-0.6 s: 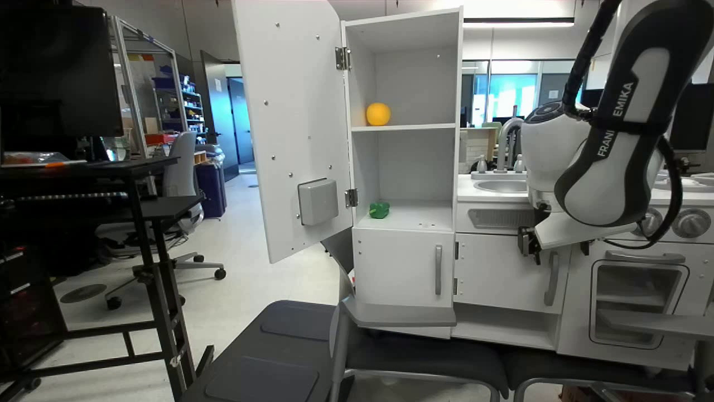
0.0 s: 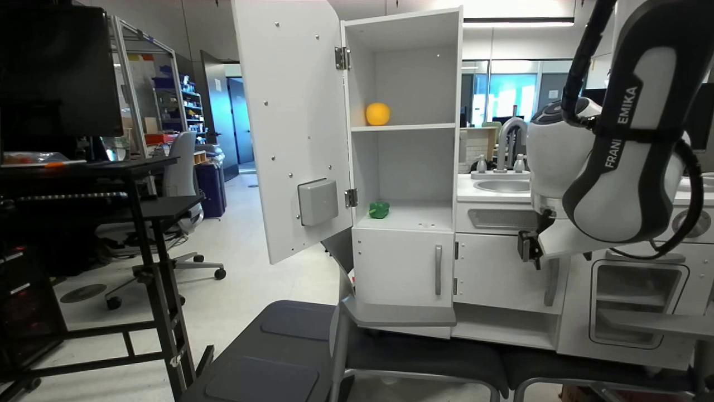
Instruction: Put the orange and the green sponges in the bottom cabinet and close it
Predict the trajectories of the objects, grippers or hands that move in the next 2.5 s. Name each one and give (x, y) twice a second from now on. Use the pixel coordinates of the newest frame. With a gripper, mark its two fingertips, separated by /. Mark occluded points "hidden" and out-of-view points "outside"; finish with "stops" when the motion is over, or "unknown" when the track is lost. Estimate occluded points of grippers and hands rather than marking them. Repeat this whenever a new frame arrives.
gripper: (584, 257)/(539, 266) (585, 238)/(541, 253) (595, 198)/(561, 217) (622, 128)/(597, 140) (676, 6)/outside (709, 15)/(695, 4)

